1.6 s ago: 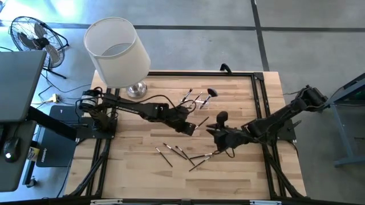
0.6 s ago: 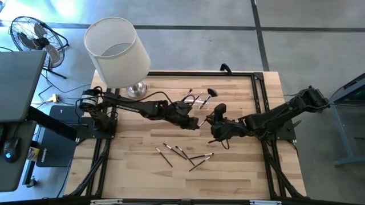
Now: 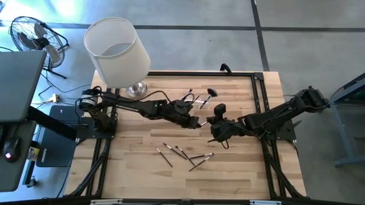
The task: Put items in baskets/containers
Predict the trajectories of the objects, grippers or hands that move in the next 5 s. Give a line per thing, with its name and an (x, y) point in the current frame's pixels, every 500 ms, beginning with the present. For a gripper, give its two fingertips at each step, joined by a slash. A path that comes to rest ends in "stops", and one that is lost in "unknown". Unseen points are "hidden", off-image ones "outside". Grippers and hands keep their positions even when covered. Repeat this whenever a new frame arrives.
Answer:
thin black makeup brush: (208, 120) (205, 117) (202, 115) (200, 113) (193, 93) (193, 91) (194, 92) (194, 97) stops
robot's left gripper: (201, 127)/(201, 127) (200, 125)/(202, 126) (181, 119)/(184, 121) (159, 136)/(159, 136) (151, 134)/(151, 134) (146, 127)/(146, 127) (145, 126)/(145, 126) (147, 126)/(147, 126) (152, 127)/(152, 127) (164, 130)/(164, 130) (177, 142)/(177, 142)
robot's right gripper: (207, 119)/(206, 118) (208, 121)/(208, 121) (210, 122)/(210, 122) (197, 113)/(197, 112) (189, 92)/(189, 92) (189, 91)/(189, 90) (191, 92)/(192, 92) (191, 92)/(193, 90) (198, 95)/(199, 94) (208, 119)/(208, 118) (215, 131)/(215, 131)

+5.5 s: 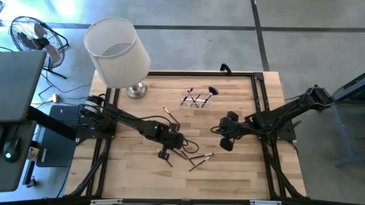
thin black makeup brush: (185, 156) (185, 156) (185, 156) (185, 156) (185, 156) (186, 155) (187, 151) (190, 145) (192, 143) stops
black makeup brush with silver ferrule: (201, 156) (201, 156) (201, 156) (201, 156) (201, 156) (202, 156) (203, 152) (204, 148) hidden hidden hidden
robot's left gripper: (176, 145)/(176, 145) (179, 145)/(179, 145) (178, 143)/(176, 147) (178, 144)/(175, 147) (178, 146)/(175, 149) (176, 149)/(176, 149) (176, 146)/(176, 146) (179, 143)/(179, 143) (180, 143)/(180, 143) (183, 146)/(183, 146) (187, 149)/(187, 149)
robot's right gripper: (216, 132)/(216, 132) (216, 132)/(216, 132) (216, 132)/(216, 131) (216, 131)/(216, 131) (216, 130)/(216, 130) (216, 130)/(216, 130) (213, 133)/(214, 132) (207, 147)/(207, 143) (195, 146)/(195, 142) (195, 145)/(194, 142) (198, 144)/(198, 143)

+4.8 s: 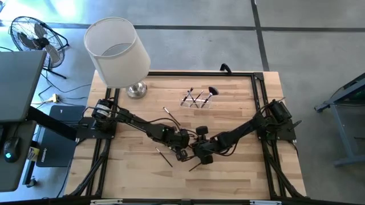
thin black makeup brush: (193, 145) (193, 146) (193, 146) (194, 146) (194, 146) (195, 147) (197, 148) (199, 148) (200, 149) (203, 146) (205, 143)
black makeup brush with silver ferrule: hidden (205, 132) (205, 126) (204, 121) (203, 117) stops
robot's left gripper: (184, 147)/(184, 147) (188, 151)/(188, 151) (187, 150)/(187, 150) (186, 150)/(186, 150) (186, 151)/(186, 151) (184, 154)/(184, 154) (170, 166)/(170, 166) (165, 176)/(165, 176) outside (156, 193)/(156, 200) (178, 159)/(180, 165)
robot's right gripper: (197, 145)/(197, 142) (198, 144)/(198, 143) (198, 144)/(198, 143) (199, 144)/(199, 144) stops

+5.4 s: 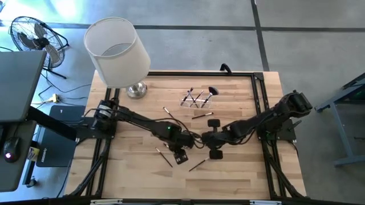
thin black makeup brush: (207, 141) (205, 121) (203, 101) (197, 91) (193, 93) (194, 98) stops
robot's left gripper: (179, 149)/(181, 155) (165, 143)/(168, 149) (152, 141)/(156, 146) (146, 137)/(150, 142) (145, 138)/(148, 143) (146, 138)/(149, 143) (155, 140)/(156, 146) (155, 143)/(151, 149) (154, 144)/(150, 149) stops
robot's right gripper: (205, 139)/(205, 139) (210, 125)/(210, 125) (209, 98)/(209, 98) (192, 89)/(192, 89) (191, 90)/(191, 90) (191, 90)/(192, 88) (196, 108)/(197, 105) (201, 130)/(201, 127) (202, 131)/(204, 128) (200, 142)/(201, 139) (199, 145)/(200, 142)

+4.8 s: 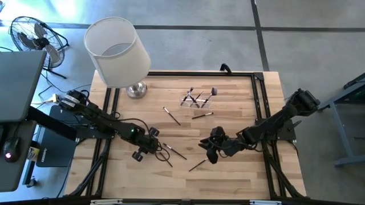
slim black makeup brush with pale tip: (164, 157) (164, 157) (164, 157) (164, 157) (168, 154) (178, 152) (187, 150) (190, 146) (193, 142) (196, 141) (199, 141)
black makeup brush with dark tip: (175, 151) (175, 151) (175, 151) (175, 151) (175, 151) (177, 146) (179, 140) (178, 137) (178, 133) stops
robot's left gripper: (154, 146)/(153, 148) (155, 146)/(154, 148) (157, 142)/(154, 147) (157, 146)/(155, 150) (157, 150)/(156, 150) (169, 151)/(169, 151) (179, 151)/(179, 151) (182, 148)/(182, 148) (184, 147)/(184, 147) (187, 147)/(187, 147) (188, 147)/(188, 147)

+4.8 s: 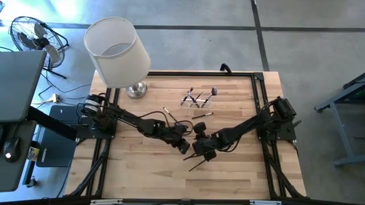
slim black makeup brush with pale tip: (197, 141) (201, 141) (205, 141) (199, 125) (186, 99) (182, 94) (182, 97) stops
robot's left gripper: (189, 147)/(189, 147) (188, 146)/(189, 146) (182, 136)/(184, 138) (156, 124)/(156, 124) (148, 123)/(148, 123) (147, 122)/(147, 122) (147, 120)/(147, 120) (149, 119)/(149, 119) (157, 121)/(157, 121) stops
robot's right gripper: (195, 142)/(194, 139) (196, 142)/(196, 141) (202, 142)/(202, 141) (201, 132)/(201, 132) (183, 99)/(183, 99) (178, 89)/(178, 89) (178, 86)/(180, 84) (193, 101)/(194, 100) (207, 123)/(207, 123) (197, 129)/(198, 126) (187, 132)/(186, 127)

